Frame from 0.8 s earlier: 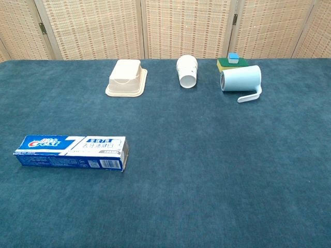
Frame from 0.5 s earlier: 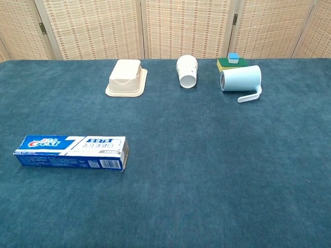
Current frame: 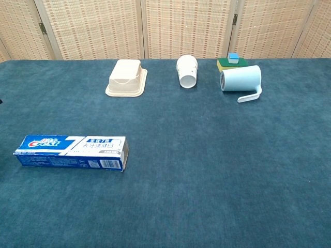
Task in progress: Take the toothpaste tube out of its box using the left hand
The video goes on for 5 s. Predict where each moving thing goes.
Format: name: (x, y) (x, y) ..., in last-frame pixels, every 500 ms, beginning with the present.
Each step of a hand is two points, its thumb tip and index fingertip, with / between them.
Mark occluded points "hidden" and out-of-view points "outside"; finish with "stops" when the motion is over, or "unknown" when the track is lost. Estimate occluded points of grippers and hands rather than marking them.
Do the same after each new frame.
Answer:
blue and white toothpaste box: (72, 152) (72, 152) (72, 152) (73, 152) (74, 152) (74, 150) (73, 145) (83, 136) (72, 108) (56, 82) (53, 48)
toothpaste tube with white cap: hidden hidden hidden hidden hidden hidden hidden hidden hidden (68, 97) (78, 88)
left five-fingered robot hand: (0, 157)/(2, 102) (4, 161)/(27, 108) (18, 163)/(38, 116) (29, 160)/(45, 121) (33, 158)/(46, 126) (33, 155)/(42, 129) (31, 146)/(41, 120) (41, 129)/(54, 103) (33, 96)/(49, 69) (21, 61)/(44, 36) (14, 20)/(40, 6)

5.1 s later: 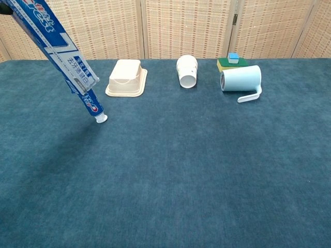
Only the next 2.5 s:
blue and white toothpaste box: (53, 41) (54, 17) (71, 0) (79, 18) (73, 88) (67, 120)
toothpaste tube with white cap: (80, 85) (88, 85) (127, 84) (140, 98) stops
left five-fingered robot hand: (12, 11)/(39, 0) (11, 0)/(40, 0) (25, 0)/(54, 0) (35, 13)/(56, 7) (37, 71)/(51, 36) (25, 104)/(49, 50)

